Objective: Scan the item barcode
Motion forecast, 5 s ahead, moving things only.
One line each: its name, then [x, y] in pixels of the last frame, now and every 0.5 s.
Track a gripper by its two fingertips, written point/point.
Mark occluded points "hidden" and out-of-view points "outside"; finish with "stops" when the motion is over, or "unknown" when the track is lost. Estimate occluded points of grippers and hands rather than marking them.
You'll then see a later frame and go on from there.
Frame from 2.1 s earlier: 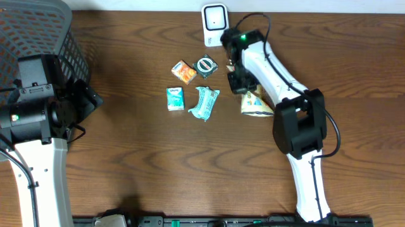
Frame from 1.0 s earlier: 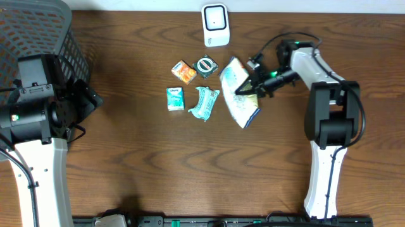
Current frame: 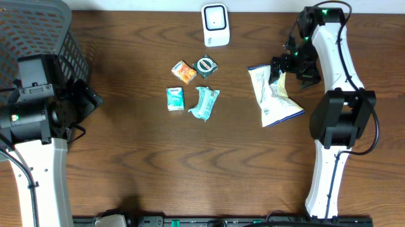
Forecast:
white and yellow snack bag: [273, 95] [266, 96] [258, 97] [254, 97] [254, 97] [257, 100] [258, 103] stops
robot's right gripper: [271, 83]/[299, 87] [261, 100]/[283, 104] [251, 100]/[267, 104] [267, 87]/[267, 87] [256, 86]/[256, 86] [260, 100]/[260, 100] [261, 100]/[267, 99] [257, 125]/[262, 124] [255, 109]/[261, 108] [257, 81]/[274, 80] [252, 86]/[268, 85]

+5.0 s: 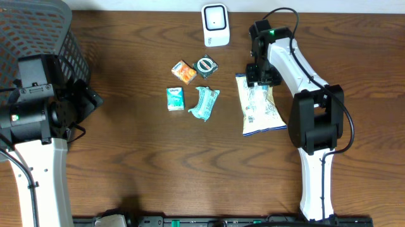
white and yellow snack bag: [259, 104] [258, 102] [258, 102] [257, 101] [256, 100] [256, 99] [255, 99] [252, 99] stops
robot's right gripper: [252, 86]/[268, 85] [247, 71]/[263, 74] [261, 80]/[261, 80] [253, 89]/[257, 89] [232, 74]/[258, 81] [261, 96]/[282, 95] [253, 120]/[274, 119] [227, 109]/[250, 109] [254, 97]/[271, 96] [246, 118]/[264, 116] [240, 106]/[264, 104]

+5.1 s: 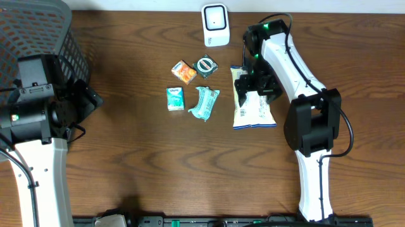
white and yellow snack bag: [252, 97] [252, 97] [252, 97] [252, 97] [252, 97] [252, 97] [252, 97] [252, 97] [250, 97] [244, 97] [240, 98]
robot's right gripper: [242, 105]/[266, 103] [241, 112]/[269, 109] [246, 88]/[276, 88] [278, 77]/[307, 81] [278, 72]/[305, 76] [264, 77]/[287, 82] [268, 77]/[292, 81] [262, 79]/[283, 85] [247, 89]/[262, 93] [253, 96]/[253, 96] [252, 96]/[252, 96]

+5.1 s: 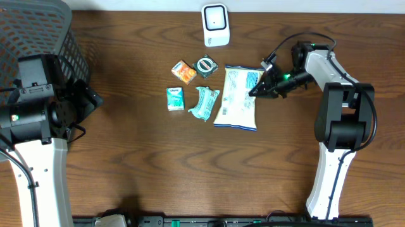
white and yellow snack bag: [239, 98] [238, 97] [238, 97] [238, 97] [232, 97] [233, 96] [237, 90] [231, 73] [228, 69] stops
robot's right gripper: [250, 93]/[250, 93] [252, 94]/[263, 101] [244, 93]/[262, 102] [241, 91]/[259, 102] [230, 91]/[240, 99] [232, 97]/[232, 97] [243, 85]/[243, 85] [234, 70]/[234, 70] [233, 69]/[233, 69] stops

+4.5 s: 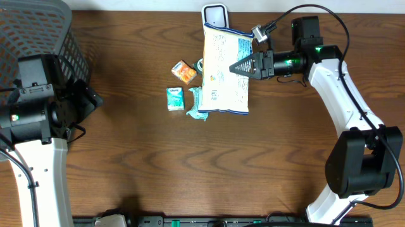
white and yellow snack bag: [226, 69] [226, 69] [228, 74] [238, 88] [251, 104] [252, 111] [252, 107] [251, 87] [250, 66] [245, 61] [247, 62]
robot's right gripper: [231, 68]/[231, 68] [231, 68]/[231, 68] [231, 69]/[231, 69] [242, 80]/[242, 80] [250, 96]/[255, 97] [246, 110]/[264, 112] [249, 113]/[255, 114] [242, 91]/[242, 91] [245, 70]/[245, 70] [238, 65]/[238, 65] [239, 68]/[239, 68]

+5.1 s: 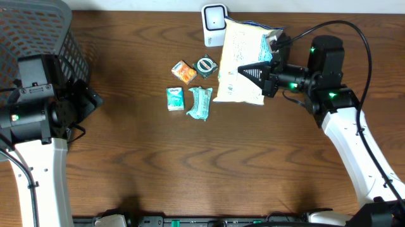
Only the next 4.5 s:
white and yellow snack bag: [247, 62] [246, 70] [260, 78] [276, 81] [271, 92] [262, 105] [259, 109] [258, 108] [242, 58] [223, 20]
robot's right gripper: [239, 68]/[239, 68] [237, 72]/[237, 72] [256, 81]/[256, 81] [290, 87]/[290, 87] [252, 109]/[264, 102] [229, 96]/[258, 83] [254, 105]/[281, 99] [261, 111]/[261, 111] [245, 61]/[245, 61] [228, 6]/[228, 6]

